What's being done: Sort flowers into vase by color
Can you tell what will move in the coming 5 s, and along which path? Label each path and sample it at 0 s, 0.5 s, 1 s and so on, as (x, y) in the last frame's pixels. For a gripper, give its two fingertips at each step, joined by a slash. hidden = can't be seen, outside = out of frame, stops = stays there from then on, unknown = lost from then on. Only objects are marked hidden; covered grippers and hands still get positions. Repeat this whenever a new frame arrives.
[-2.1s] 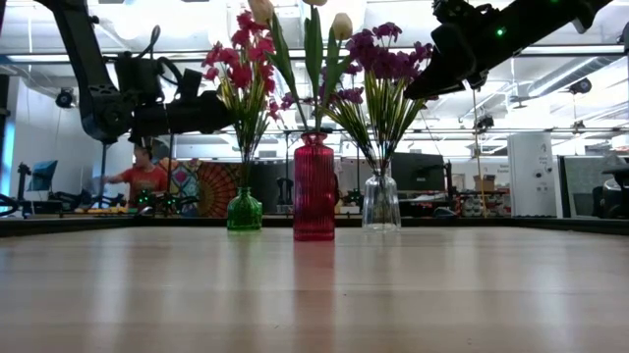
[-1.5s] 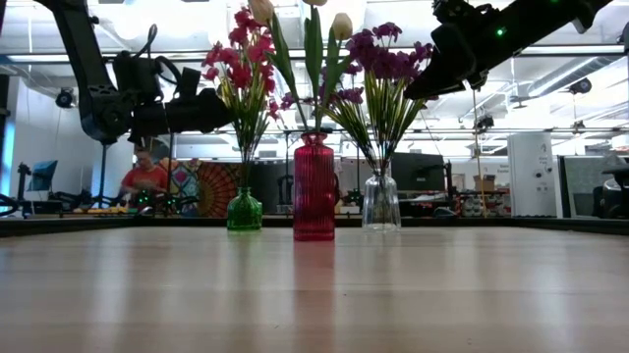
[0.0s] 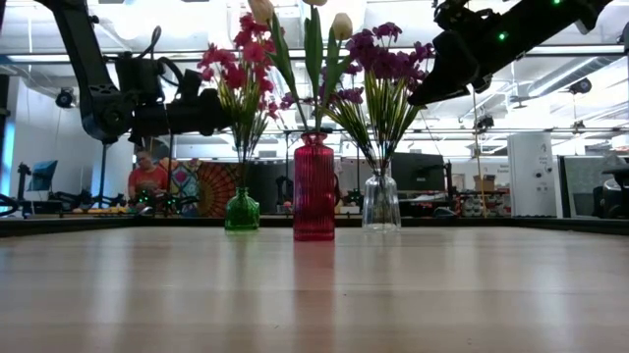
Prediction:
pink flower bunch: (247, 90) (247, 90) (247, 90) (247, 90) (242, 82) (236, 75) (233, 72) (237, 76) (241, 83) stops
robot's left gripper: (252, 112)/(252, 112) (252, 111)/(252, 111) (252, 111)/(252, 111) (252, 111)/(252, 111) (247, 105)/(247, 105) (244, 103)/(244, 103) (236, 95)/(236, 95) (241, 98)/(241, 98) (248, 108)/(248, 108) stops

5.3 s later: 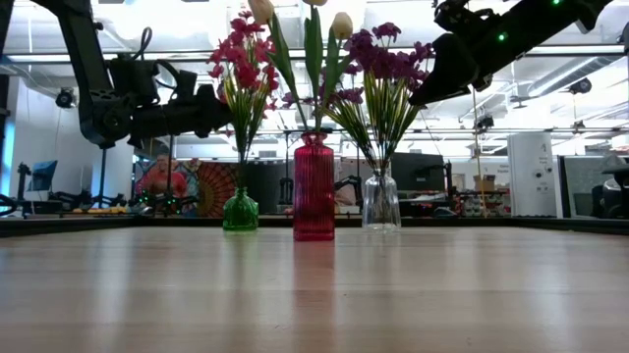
pink flower bunch: (242, 87) (242, 89) (242, 90) (243, 93) (244, 98) (247, 103) (247, 103) (247, 104) (244, 108) (242, 113) (233, 118)
robot's left gripper: (247, 109)/(247, 109) (247, 111)/(247, 111) (248, 114)/(248, 114) (248, 117)/(248, 117) (249, 121)/(249, 121) (249, 126)/(249, 126) (249, 125)/(249, 125) (249, 126)/(249, 126) (249, 132)/(251, 131) (248, 139)/(251, 138) (247, 145)/(249, 144)

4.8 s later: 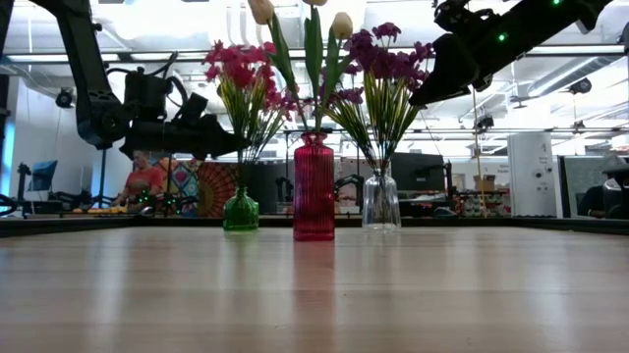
pink flower bunch: (241, 116) (221, 122) (211, 126) stops
robot's left gripper: (247, 145)/(250, 143) (245, 149)/(247, 148) (239, 153)/(244, 151) (233, 162)/(239, 160) (226, 163)/(232, 161) (203, 153)/(209, 148) (215, 93)/(206, 76) (226, 42)/(213, 20) (223, 12)/outside outside (171, 3)/(170, 1)
robot's right gripper: (413, 101)/(418, 101) (413, 101)/(418, 101) (413, 101)/(418, 101) (413, 101)/(417, 101) (413, 100)/(417, 101) (406, 93)/(410, 94) (392, 76)/(392, 77) (407, 86)/(404, 88) (411, 90)/(407, 92) (428, 74)/(421, 76) (450, 37)/(441, 43)

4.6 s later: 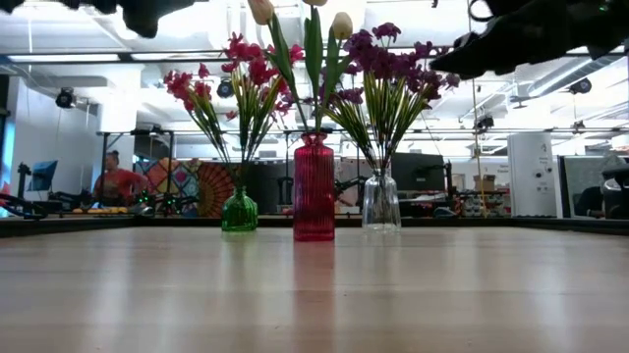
robot's left gripper: outside (167, 3)/(166, 2) (148, 10)/(148, 10) (145, 31)/(145, 31) (149, 44)/(149, 44) (151, 49)/(151, 49) stops
robot's right gripper: (436, 65)/(429, 68) (450, 39)/(441, 45) (467, 37)/(457, 43) (490, 28)/(478, 35) (512, 21)/(497, 28) (539, 5)/(521, 13) (528, 46)/(512, 49) (526, 77)/(509, 85) (524, 83)/(508, 88) (555, 60)/(532, 66) (554, 67)/(530, 73)

